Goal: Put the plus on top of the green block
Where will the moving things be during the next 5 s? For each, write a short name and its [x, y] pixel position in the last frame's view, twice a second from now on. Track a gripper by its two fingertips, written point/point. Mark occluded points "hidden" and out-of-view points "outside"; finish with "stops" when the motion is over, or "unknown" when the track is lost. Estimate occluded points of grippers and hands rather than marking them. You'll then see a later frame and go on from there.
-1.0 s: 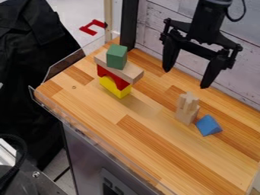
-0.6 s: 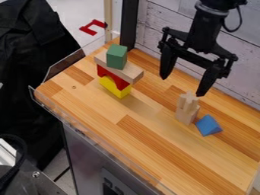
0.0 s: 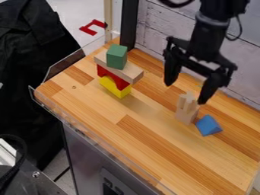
wooden plus-shaped block: [188, 102] [188, 102] [187, 102] [186, 102] [185, 102] [186, 83] [182, 28] [119, 18] [108, 27] [115, 39] [113, 42]
black robot gripper: [168, 85]/[201, 103] [164, 97]/[194, 114] [166, 101]/[192, 116] [169, 104]/[191, 116] [173, 106]/[191, 116] [173, 88]/[194, 97] [166, 37]/[193, 44] [105, 29]/[130, 33] [95, 37]/[119, 41] [103, 48]/[125, 52] [101, 51]/[122, 54]

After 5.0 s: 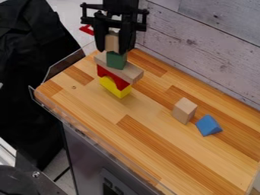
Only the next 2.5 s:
black robot gripper: [101, 51]/[122, 54] [100, 49]/[121, 52] [98, 49]/[123, 52] [98, 41]/[134, 47] [102, 27]/[142, 34] [139, 42]/[180, 52]

